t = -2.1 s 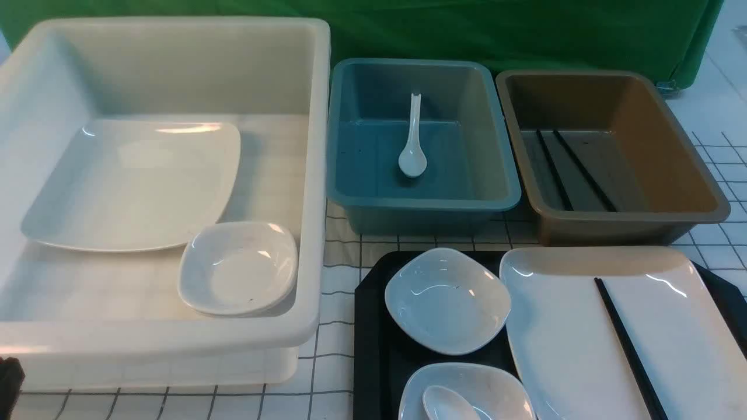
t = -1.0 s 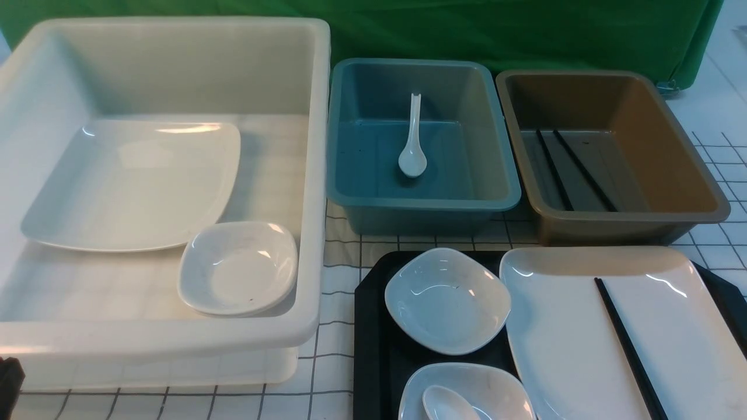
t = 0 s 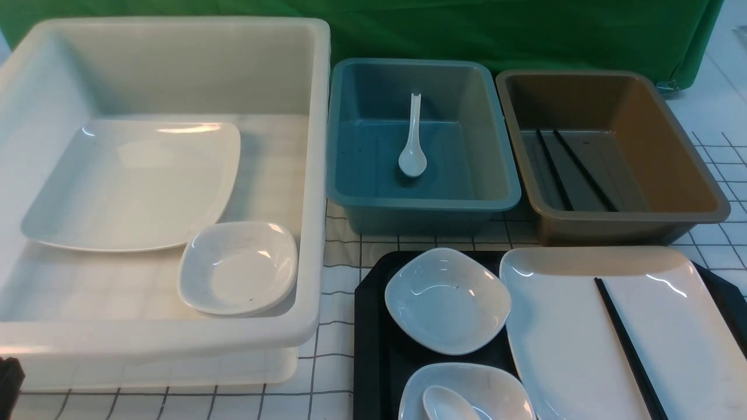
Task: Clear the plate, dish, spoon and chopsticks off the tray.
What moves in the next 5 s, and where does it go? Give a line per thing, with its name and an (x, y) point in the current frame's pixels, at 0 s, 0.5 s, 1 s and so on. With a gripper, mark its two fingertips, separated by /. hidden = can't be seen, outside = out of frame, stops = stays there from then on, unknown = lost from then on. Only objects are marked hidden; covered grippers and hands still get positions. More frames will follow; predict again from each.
black chopsticks: (634, 356) (634, 356) (634, 356) (634, 356) (634, 356) (646, 354) (682, 223) (611, 106) (577, 124) (563, 168) (563, 170)
robot's right gripper: outside outside outside outside/(702, 417) outside/(679, 413) outside (704, 298)/(718, 295) (584, 137)/(595, 136) (568, 162)/(579, 162) (558, 186)/(577, 186) (654, 112)/(654, 112)

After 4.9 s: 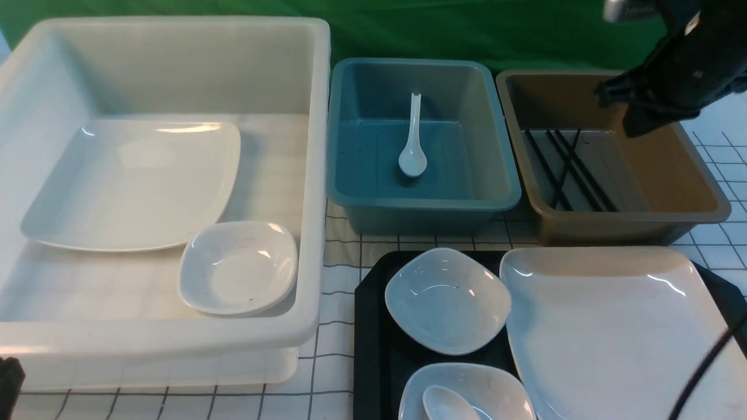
white soup spoon: (454, 408) (454, 408) (454, 408) (454, 408) (454, 408) hidden (454, 408) (447, 414) (461, 287) (426, 122) (405, 79)
robot's left gripper: (4, 369)/(8, 369) (30, 353)/(31, 352) (36, 347)/(37, 346) (113, 318)/(115, 317) (316, 339)/(318, 339) outside outside outside (589, 301)/(593, 312) outside (384, 33)/(393, 28)
robot's right gripper: (616, 138)/(619, 138) outside outside outside outside outside stops

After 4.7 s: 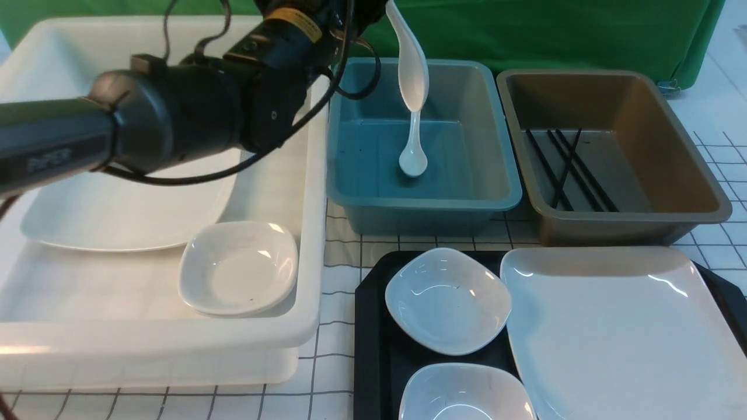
white soup spoon: (409, 58) (401, 98) (393, 137) (391, 150) stops
small white dish: (466, 404) (466, 404) (466, 404) (466, 404) (466, 404) (466, 404) (465, 404) (468, 401) (314, 264) (158, 177) (185, 205)
robot's left gripper: outside (377, 77)/(401, 65) (345, 97)/(365, 92) (384, 286)/(385, 286) (418, 416)/outside (405, 371)/(436, 393) (413, 386)/(443, 407) (425, 405)/(431, 408) (333, 222)/(335, 222) (98, 219)/(99, 217) (118, 263)/(120, 260)

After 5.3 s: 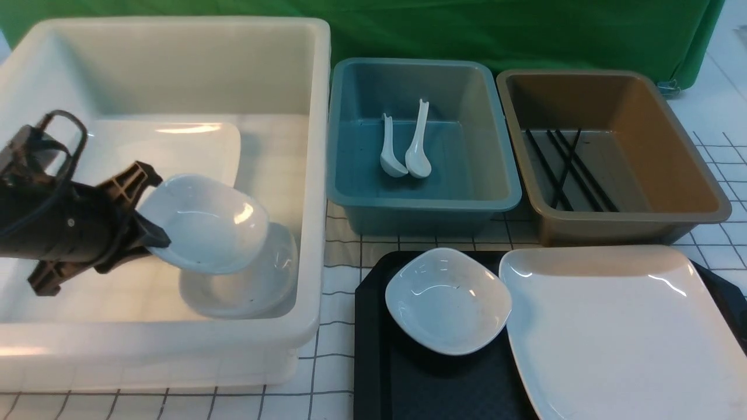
small white dish: (203, 224) (232, 259) (236, 263) stops
small white dish: (447, 301) (447, 301) (447, 301) (447, 301) (447, 301) (447, 301) (447, 301) (451, 314) (467, 267) (404, 142) (209, 204)
robot's left gripper: (156, 239)/(159, 236) (184, 280)/(198, 268) (165, 282)/(211, 257) (304, 176)/(307, 175) (408, 245)/(413, 247) (397, 253)/(433, 277) (404, 259)/(439, 283) (410, 287)/(442, 306) (443, 288)/(446, 290) (269, 52)/(271, 52) (164, 193)/(166, 193)
robot's right gripper: (746, 325)/outside (746, 322)/outside (746, 321)/outside outside outside outside outside outside outside stops

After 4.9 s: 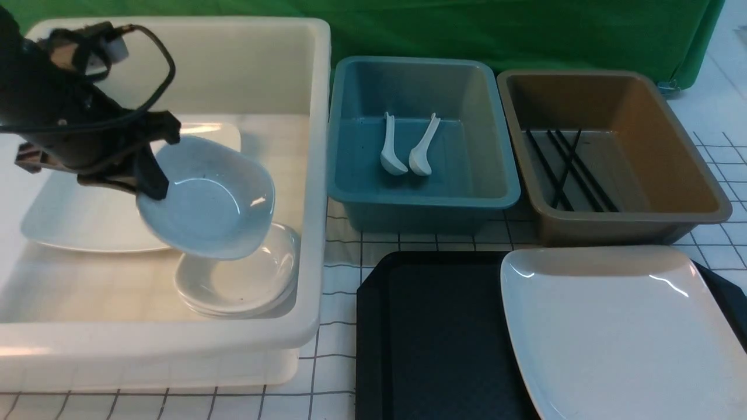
small white dish: (205, 196) (232, 253) (236, 264) stops
large white square plate: (627, 341) (627, 341) (627, 341) (627, 341) (627, 341) (627, 341) (627, 341) (641, 342) (533, 259) (398, 155) (205, 88)
robot's left gripper: (159, 187)/(161, 187) (192, 241)/(194, 241) (180, 255)/(205, 253) (188, 200)/(219, 193) (445, 270)/(447, 270) (491, 356)/(534, 357) (513, 348)/(552, 339) (536, 346)/(540, 344) (561, 283)/(564, 282) (460, 111)/(463, 110) (49, 52)/(52, 50)

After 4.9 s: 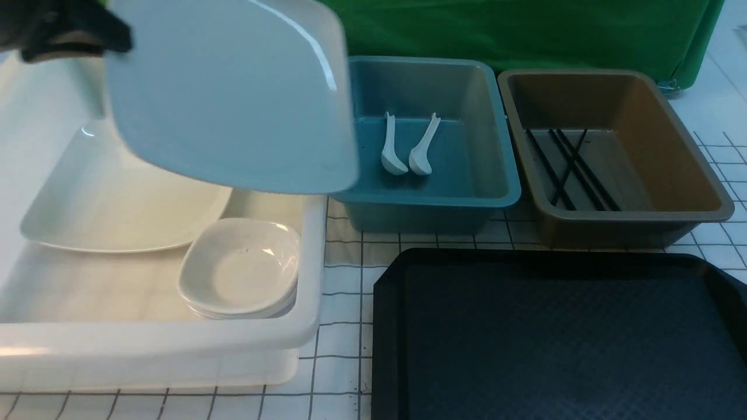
large white square plate: (231, 84) (99, 103) (96, 117) (123, 150) (124, 162) (120, 169) (127, 186) (131, 198) stops
robot's left gripper: (128, 42)/(131, 41) outside outside/(2, 85) (33, 128)/(35, 128) (34, 150)/(43, 147) (22, 159)/(53, 144) (9, 179)/(44, 163) outside/(43, 164) outside/(14, 184) (63, 172)/(63, 172) (80, 295)/(80, 295)

